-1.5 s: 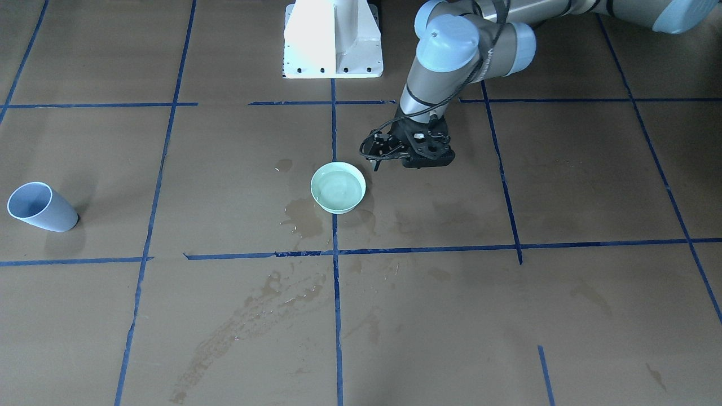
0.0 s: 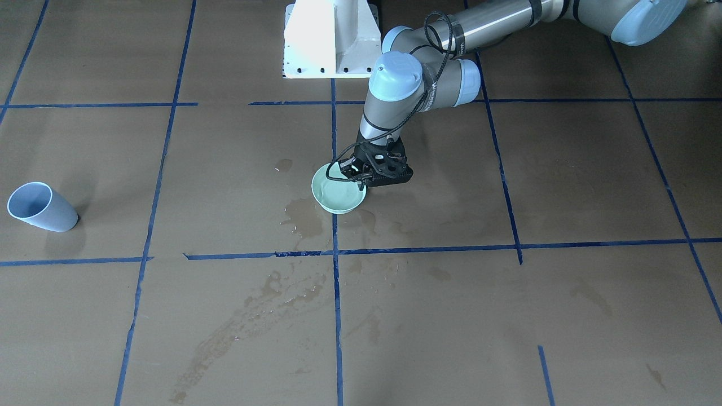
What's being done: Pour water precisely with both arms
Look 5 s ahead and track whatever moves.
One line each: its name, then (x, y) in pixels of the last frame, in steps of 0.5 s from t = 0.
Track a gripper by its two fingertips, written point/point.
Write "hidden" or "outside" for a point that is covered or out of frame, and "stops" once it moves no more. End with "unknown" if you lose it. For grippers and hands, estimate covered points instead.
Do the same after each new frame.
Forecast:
pale green bowl: (338, 187) (369, 190) (399, 193) (451, 193) (513, 192) (575, 191) (601, 188) (603, 184) (591, 181) (586, 180) (585, 180)
robot's left gripper: (362, 188)/(358, 189) (362, 188)/(361, 188) (404, 194)/(403, 194) (497, 205)/(496, 204) (583, 201)/(582, 201) (611, 196)/(610, 196) (621, 200)/(620, 199) (624, 189)/(623, 189) (609, 187)/(608, 187) (602, 188)/(596, 186) (608, 185)/(584, 177)

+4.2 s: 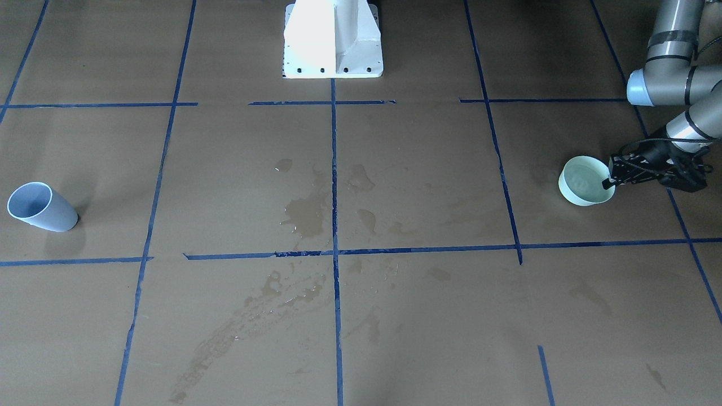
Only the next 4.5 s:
robot's left gripper: (604, 187)/(603, 187) (603, 188)/(592, 185) (616, 183)/(586, 173) (661, 184)/(626, 173) outside/(697, 154) outside outside outside stops

